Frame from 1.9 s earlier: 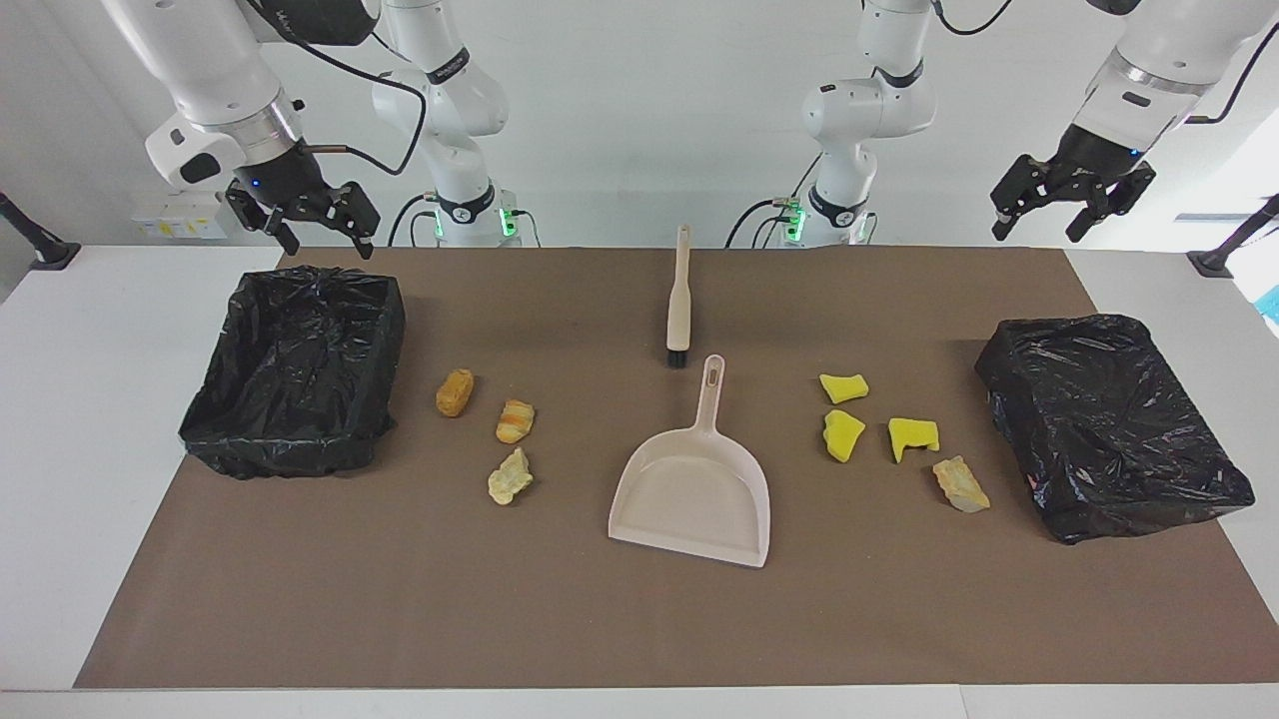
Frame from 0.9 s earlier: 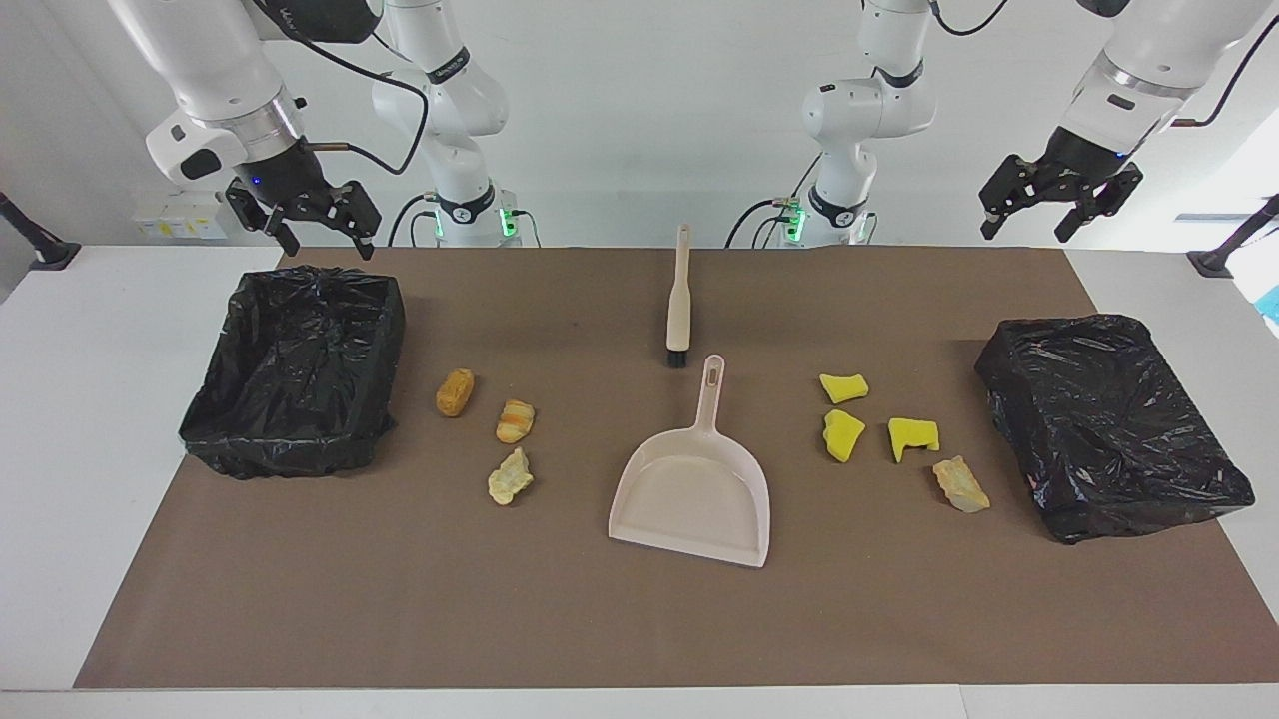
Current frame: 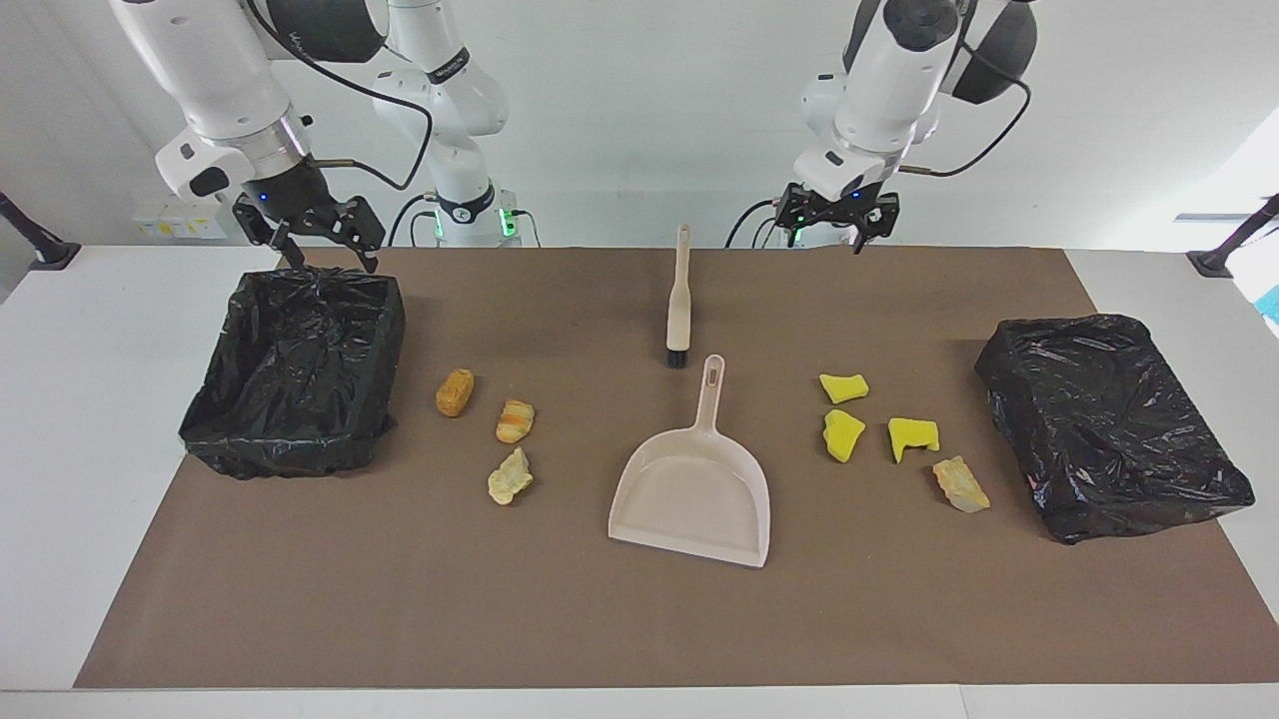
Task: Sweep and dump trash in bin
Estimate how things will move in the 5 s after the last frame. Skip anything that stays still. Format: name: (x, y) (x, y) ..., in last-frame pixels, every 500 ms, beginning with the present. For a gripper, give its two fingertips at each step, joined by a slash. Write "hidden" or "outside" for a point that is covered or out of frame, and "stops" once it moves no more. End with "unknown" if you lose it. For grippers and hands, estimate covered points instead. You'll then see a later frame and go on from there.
beige hand brush: (679, 300) (679, 300) (679, 300) (679, 300) (675, 300) (698, 293) (790, 280) (925, 311) (991, 380) (996, 431) (988, 435)
robot's left gripper: (795, 244)/(856, 249) (714, 259)/(768, 266) (654, 270)/(700, 276) (652, 262)/(696, 269) (664, 268)/(687, 272) (688, 263)/(702, 264) (772, 228)/(787, 228) (902, 266)/(918, 263) (968, 355)/(985, 352) (970, 393)/(987, 392) (965, 395)/(982, 394)
robot's right gripper: (303, 265)/(371, 268) (320, 305)/(387, 307) (392, 363)/(457, 360) (394, 365)/(458, 364) (391, 365)/(455, 364) (389, 366)/(453, 365) (480, 366)/(542, 369) (607, 370)/(666, 380) (678, 397)/(736, 408) (680, 399)/(728, 408) (692, 399)/(715, 403)

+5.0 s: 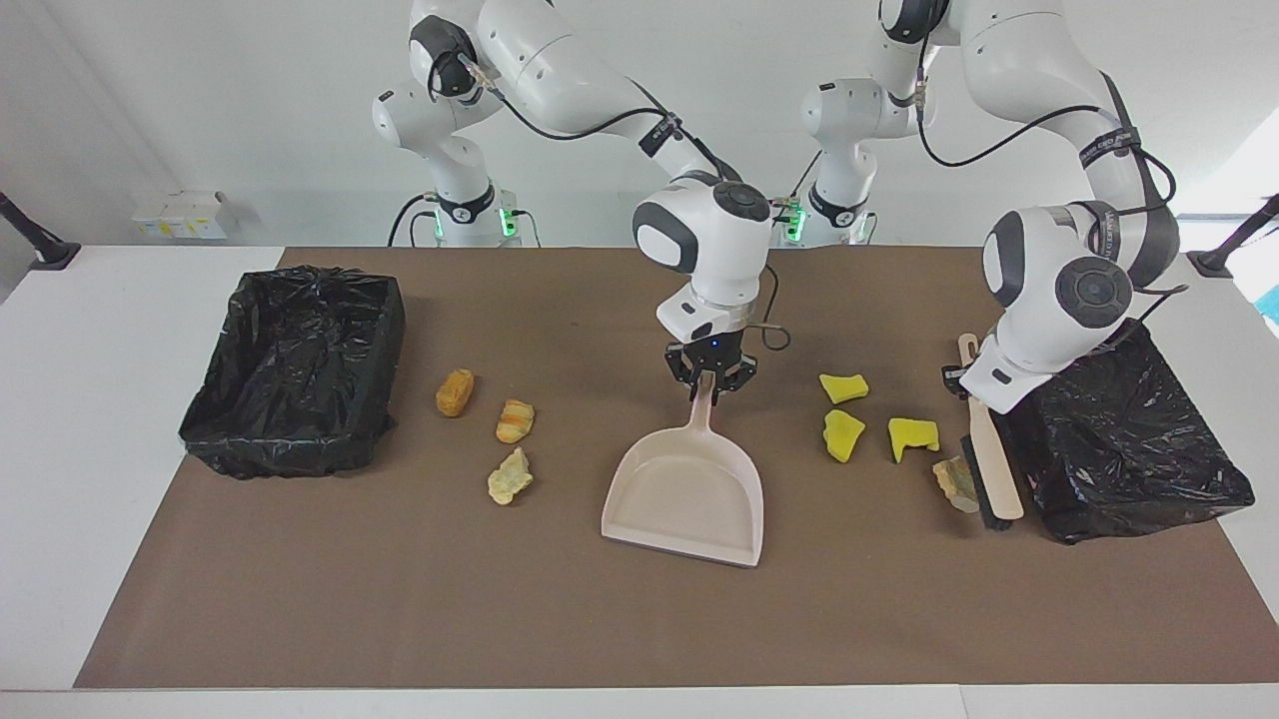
beige hand brush: (987, 435) (977, 435) (930, 406) (858, 380) (899, 359) (865, 363) (797, 366) (743, 361) (778, 359) (836, 399) (825, 393)
pale pink dustpan: (685, 481) (662, 483) (605, 483) (605, 437) (614, 421) (629, 421) (643, 418) stops
small yellow sponge wedge: (843, 387) (843, 387) (843, 387) (813, 372) (803, 367) (799, 366) (773, 358) (720, 355) (739, 363) (789, 411) (785, 419)
yellow sponge piece: (841, 433) (841, 433) (841, 433) (793, 411) (777, 403) (777, 403) (742, 399) (703, 396) (694, 395) (692, 394) (678, 388)
yellow sponge piece: (913, 435) (913, 435) (888, 426) (816, 439) (793, 443) (793, 443) (763, 451) (739, 457) stops
tan bread chunk: (959, 483) (957, 481) (918, 452) (839, 423) (816, 415) (816, 415) (776, 412) (733, 408) stops
robot's left gripper: (966, 395)/(983, 394) (960, 397)/(977, 397) (920, 371)/(936, 371) (826, 343)/(841, 343) (891, 323)/(905, 319) (839, 332)/(853, 330) (782, 335)/(796, 335) (727, 323)/(742, 325) (742, 319)/(756, 320) (822, 367)/(834, 363) (777, 377)/(788, 372)
robot's right gripper: (693, 399)/(713, 403) (650, 395)/(670, 396) (553, 393)/(572, 386) (524, 397)/(534, 381) (527, 400)/(530, 384) (559, 410)/(560, 394) (568, 415)/(568, 400) stops

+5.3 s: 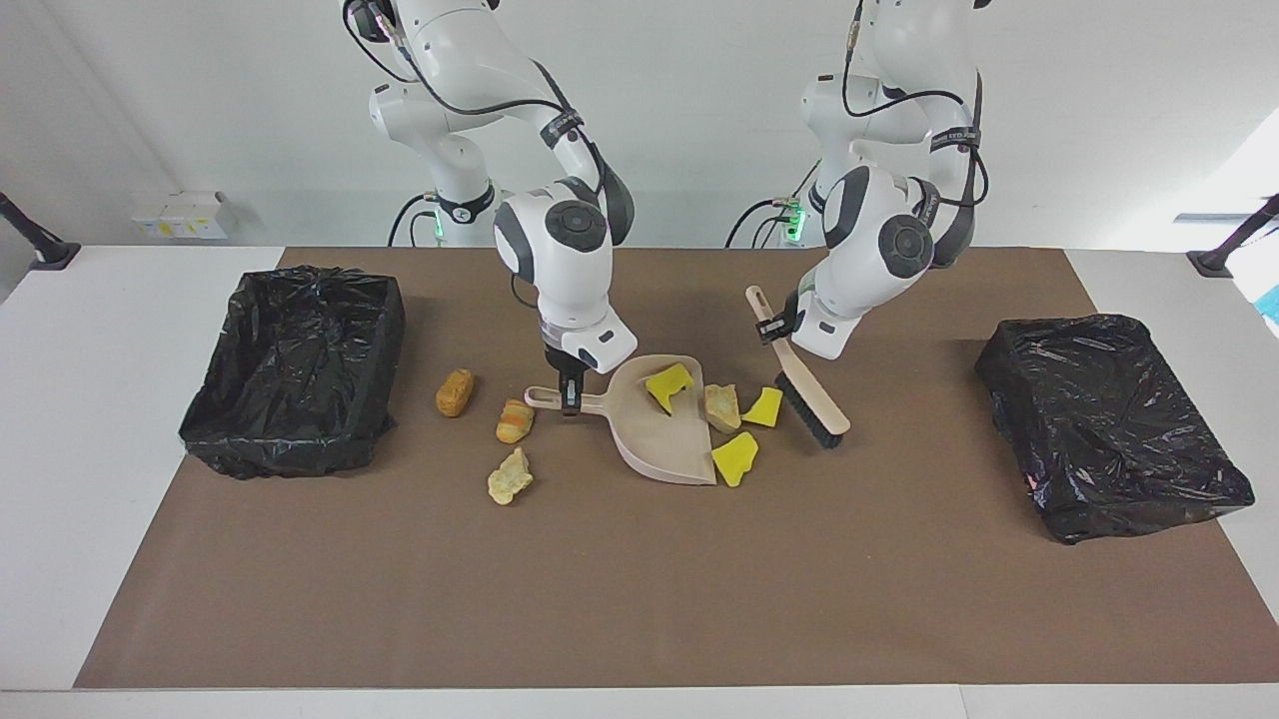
beige hand brush: (797, 372) (799, 363) (768, 369) (747, 364) (780, 367) (819, 392) (772, 393) (732, 380) (709, 362) (733, 351) (787, 362)
pale pink dustpan: (646, 415) (645, 415) (643, 413) (643, 413) (642, 413) (638, 410) (631, 405) (626, 403) (632, 406) (629, 412) (570, 414)
small yellow sponge wedge: (763, 407) (767, 396) (744, 405) (725, 414) (725, 417) (722, 417) (713, 413) (694, 404) (674, 403) (667, 412) (612, 413)
yellow sponge piece: (668, 383) (668, 383) (668, 383) (668, 383) (667, 383) (663, 380) (656, 374) (651, 371) (649, 373) (645, 380) (590, 381)
yellow sponge piece: (735, 457) (735, 457) (735, 457) (735, 457) (735, 457) (735, 457) (724, 453) (692, 442) (672, 439) (664, 449) (607, 453)
tan bread chunk: (721, 407) (721, 407) (711, 412) (695, 419) (694, 419) (689, 418) (680, 411) (664, 404) (648, 403) (639, 412) (581, 414)
robot's left gripper: (765, 341)/(778, 336) (775, 333)/(788, 328) (735, 343)/(748, 340) (712, 342)/(725, 339) (734, 316)/(748, 314) (812, 356)/(827, 358) (766, 350)/(781, 353) (729, 340)/(743, 343) (696, 317)/(710, 322) (727, 308)/(742, 312) (775, 328)/(790, 328)
robot's right gripper: (570, 414)/(570, 398) (569, 413)/(569, 398) (568, 413)/(569, 398) (568, 413)/(569, 398) (568, 413)/(568, 397) (564, 410)/(565, 394) (553, 400)/(554, 385) (550, 398)/(552, 383) (562, 396)/(564, 382) (550, 404)/(552, 389) (512, 408)/(515, 392)

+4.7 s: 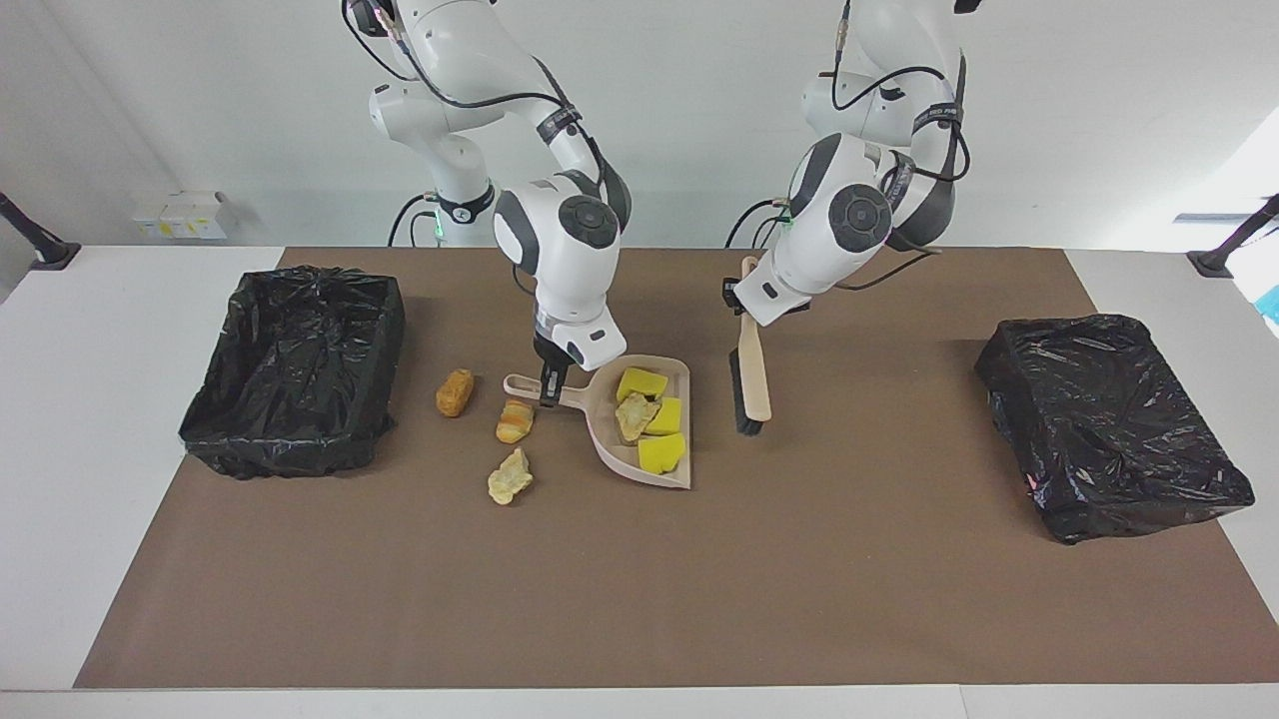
beige hand brush: (749, 350) (810, 369) (781, 351) (716, 321) (699, 316) stops
pale pink dustpan: (626, 415) (535, 413) (408, 405) (276, 379) (210, 343) (199, 315) (197, 298) (297, 329) (428, 379) (543, 423) (637, 454)
small yellow sponge wedge: (664, 415) (580, 411) (459, 402) (330, 376) (273, 352) (298, 349) (346, 352) hidden hidden (346, 352) (346, 352)
yellow sponge piece: (642, 383) (558, 379) (438, 370) (312, 345) (252, 316) (264, 312) (292, 334) hidden (292, 334) stops
yellow sponge piece: (661, 453) (574, 452) (444, 444) (310, 417) (250, 389) (268, 381) (302, 383) hidden (302, 383) stops
tan bread chunk: (636, 415) (548, 413) (421, 405) (291, 378) (235, 348) (276, 332) (356, 318) hidden hidden (356, 318) (356, 318)
robot's left gripper: (739, 312)/(754, 314) (807, 338)/(822, 337) (750, 312)/(765, 310) (691, 289)/(705, 288) (679, 284)/(693, 282) (679, 284)/(692, 282) (667, 287)/(703, 285) (723, 332)/(772, 322) (853, 370)/(904, 364) (925, 339)/(985, 339) (958, 245)/(1026, 249)
robot's right gripper: (547, 404)/(549, 389) (470, 406)/(475, 390) (298, 400)/(306, 383) (156, 369)/(166, 352) (77, 309)/(86, 291) (99, 275)/(108, 256) (82, 248)/(92, 230) (185, 286)/(197, 271) (348, 317)/(365, 306) (495, 340)/(514, 334) (621, 369)/(641, 367)

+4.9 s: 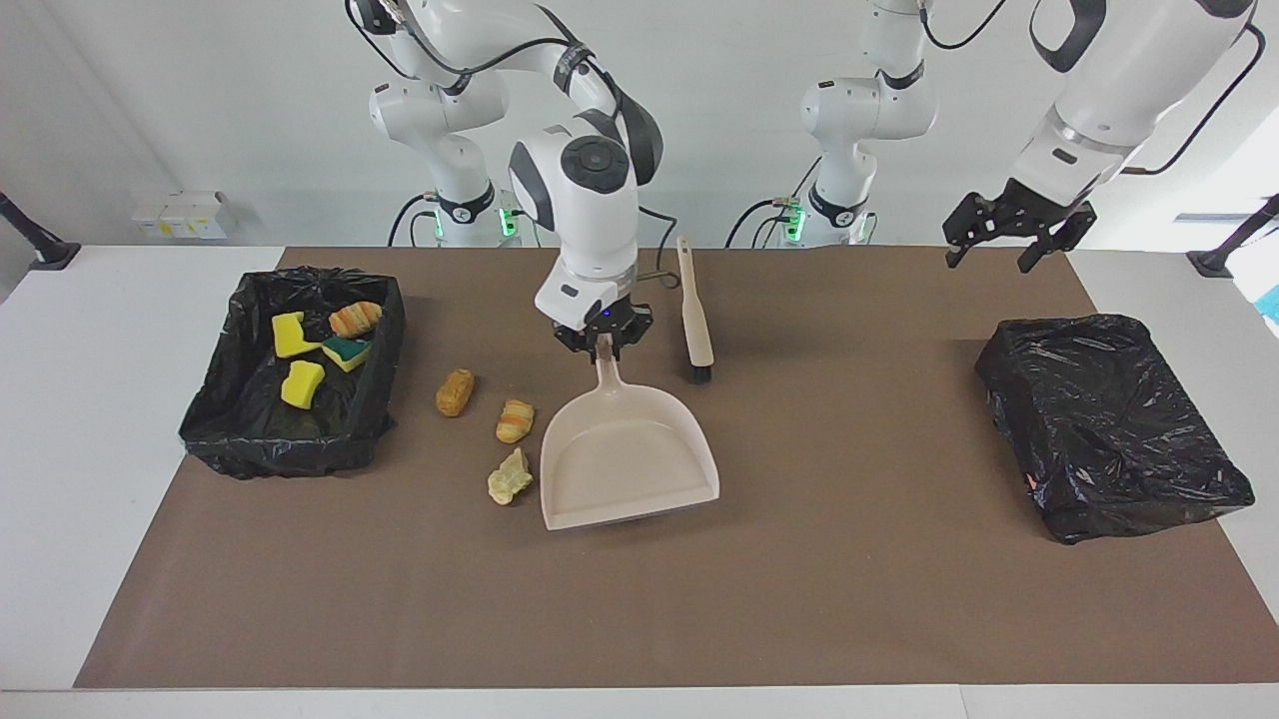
beige hand brush: (693, 312) hidden hidden (693, 312) (693, 312) (693, 312) (693, 312) (681, 313) (619, 312) (513, 337) (449, 349)
pale pink dustpan: (624, 445) (693, 493) (715, 519) stops
robot's left gripper: (956, 260)/(1023, 264) (953, 231)/(1020, 236) (949, 236)/(1015, 240) (955, 246)/(1023, 250) (960, 249)/(1028, 253) (963, 249)/(1031, 253) (963, 249)/(1031, 253) (959, 245)/(1027, 249) (898, 293)/(965, 293) (777, 353)/(841, 354) (713, 425)/(773, 427)
robot's right gripper: (598, 361)/(617, 359) (693, 414)/(712, 413) (684, 434)/(722, 432) (673, 391)/(733, 388) (673, 311)/(726, 312) (666, 271)/(712, 272) (669, 276)/(702, 277) (679, 278)/(692, 279) (628, 270)/(642, 273) (535, 292)/(548, 299) (469, 305)/(482, 312)

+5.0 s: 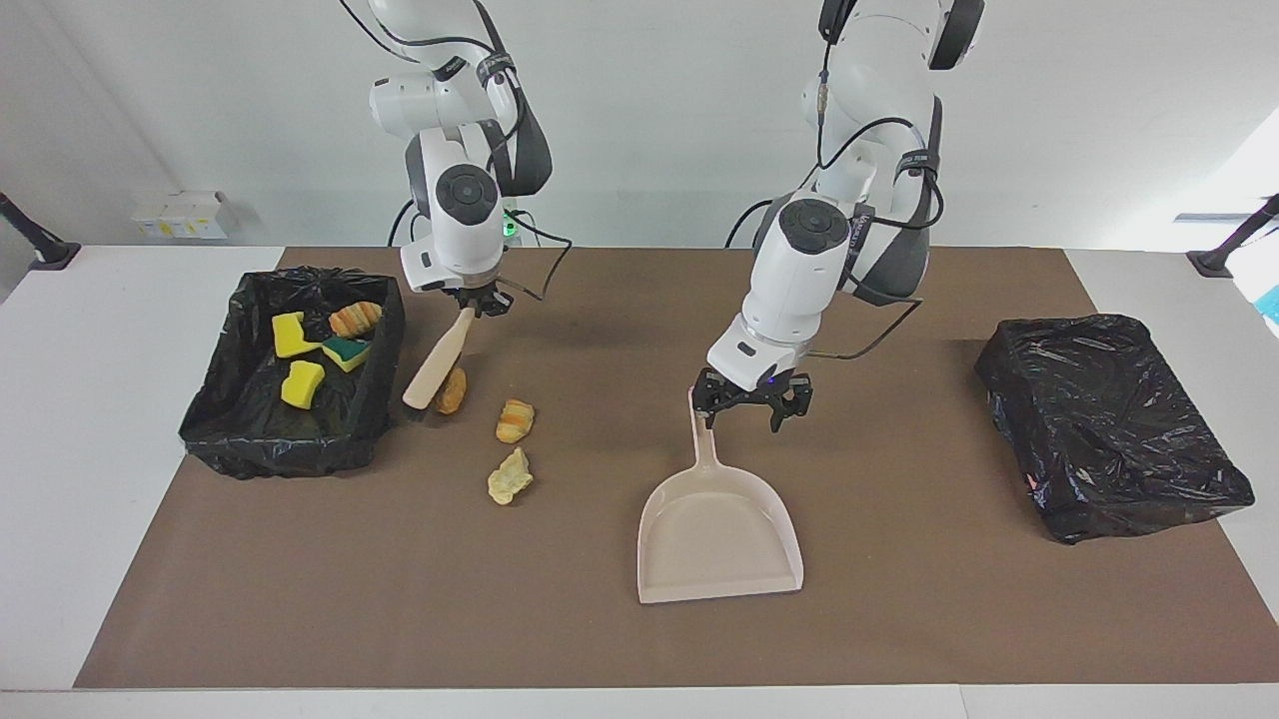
beige hand brush: (444, 350) (452, 361) (480, 373) (538, 385) (530, 385) (461, 408) (486, 425) (541, 411) (593, 403) (641, 395) (691, 385)
pale pink dustpan: (715, 519) (715, 519) (712, 518) (700, 512) (772, 471) (811, 422) (796, 412) (792, 415) (771, 417) (758, 416) (755, 415)
orange-brown nugget: (452, 389) (464, 392) (502, 403) (562, 419) (562, 423) (560, 423) (558, 423) (579, 417) (619, 411) (668, 411) (719, 411)
small golden bread piece: (516, 419) (516, 419) (535, 427) (582, 439) (587, 439) (588, 439) (588, 439) (614, 428) (652, 422) (700, 426) (743, 435)
pale yellow food scrap: (510, 475) (510, 475) (510, 475) (517, 473) (518, 475) (518, 475) (531, 470) (581, 458) (626, 451) (669, 452) (713, 459)
robot's left gripper: (712, 425)/(771, 428) (681, 419)/(739, 427) (690, 431)/(734, 438) (720, 426)/(739, 432) (824, 385)/(843, 397) (884, 357)/(898, 373) (865, 357)/(876, 372) (864, 358)/(876, 373) (843, 366)/(854, 380) (820, 367)/(831, 381) (820, 367)/(831, 381)
robot's right gripper: (466, 306)/(479, 313) (452, 310)/(466, 314) (486, 334)/(500, 337) (539, 342)/(553, 342) (532, 337)/(548, 337) (452, 361)/(468, 361) (470, 379)/(486, 377) (532, 364)/(547, 363) (590, 355)/(604, 356) (639, 351)/(653, 352) (701, 341)/(714, 342)

